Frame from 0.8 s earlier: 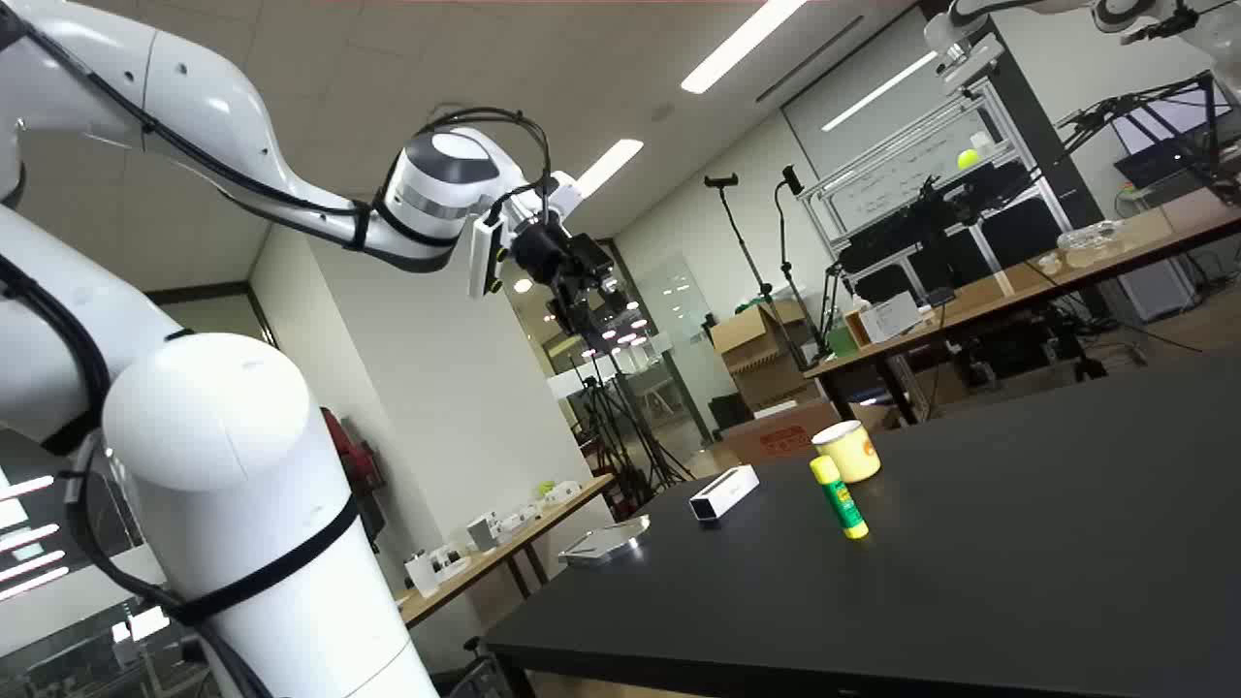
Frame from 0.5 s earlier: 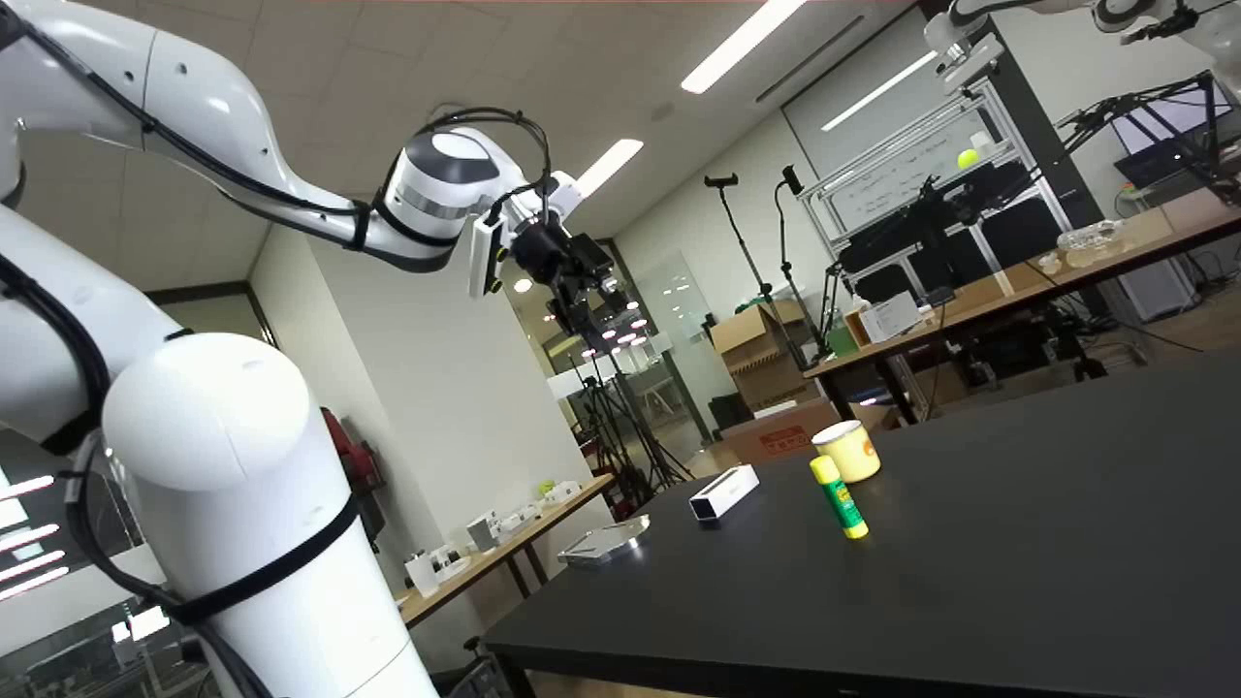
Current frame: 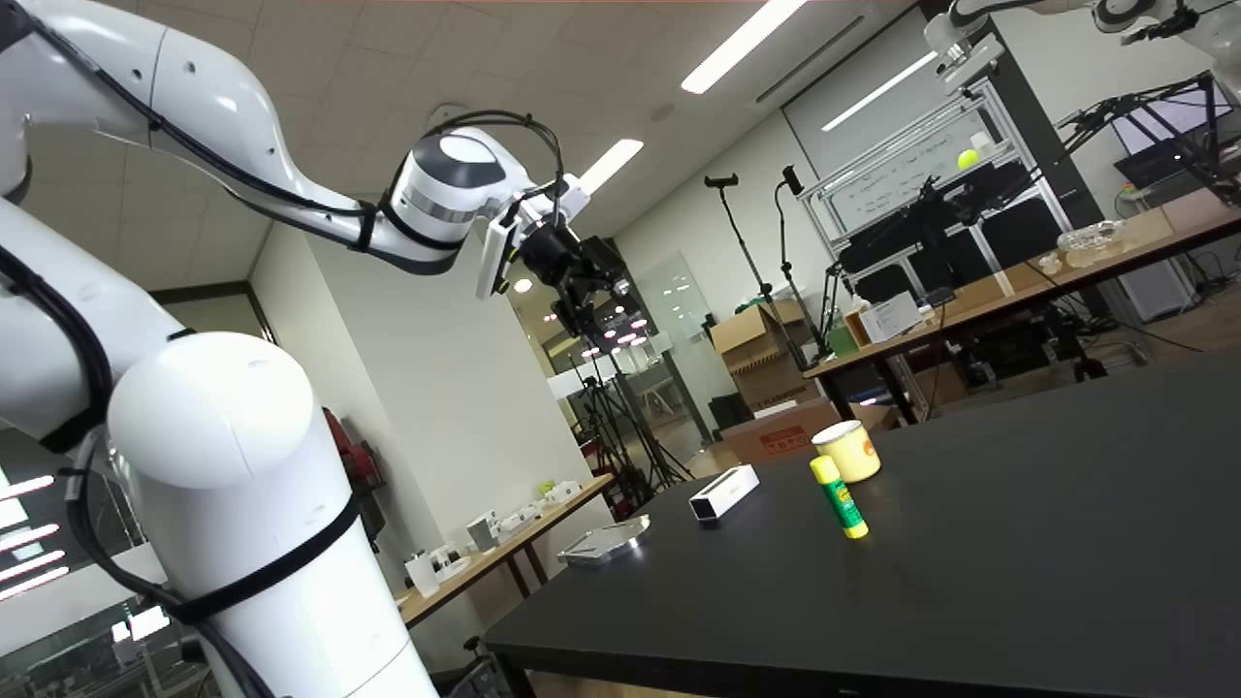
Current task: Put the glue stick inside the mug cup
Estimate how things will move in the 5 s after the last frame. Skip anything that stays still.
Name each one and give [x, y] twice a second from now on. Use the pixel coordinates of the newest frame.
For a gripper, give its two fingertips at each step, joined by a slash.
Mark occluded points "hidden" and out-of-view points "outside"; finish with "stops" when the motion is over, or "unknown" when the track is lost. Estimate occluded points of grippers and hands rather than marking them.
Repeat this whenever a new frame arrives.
green and yellow glue stick: [840, 496] [840, 496] [840, 496] [840, 496] [840, 496] [840, 496] [840, 496] [840, 496] [841, 492] [840, 455] [833, 407]
gripper: [635, 309]/[611, 345] [728, 351]/[680, 381] [794, 405]/[736, 431] [844, 409]/[785, 440] [845, 408]/[785, 439] [850, 407]/[792, 438] [859, 446]/[803, 473] [855, 478]/[807, 498] [849, 480]/[828, 489] [849, 449]/[830, 460] [842, 385]/[826, 397]

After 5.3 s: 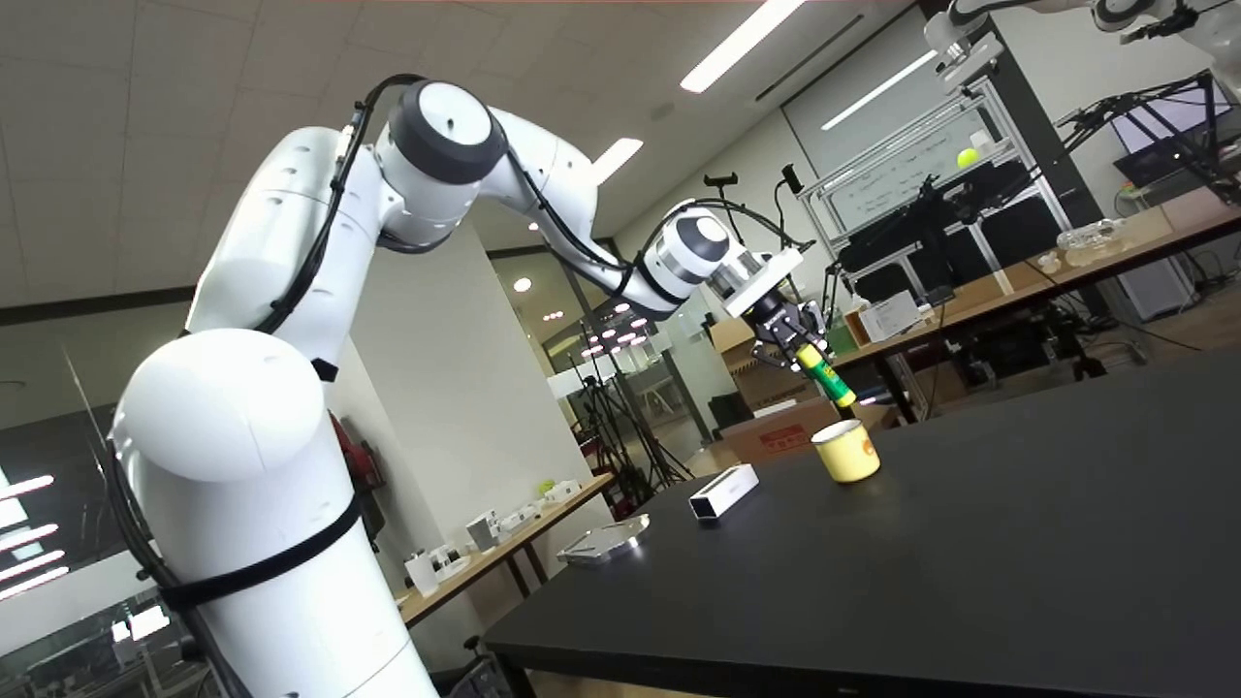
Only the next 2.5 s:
green and yellow glue stick: [826, 376] [823, 373] [824, 374] [828, 378] [829, 399] [830, 422]
gripper: [830, 363]/[815, 376] [827, 360]/[813, 373] [827, 360]/[813, 373] [831, 365]/[816, 377] [827, 384]/[814, 395] [831, 410]/[817, 420]

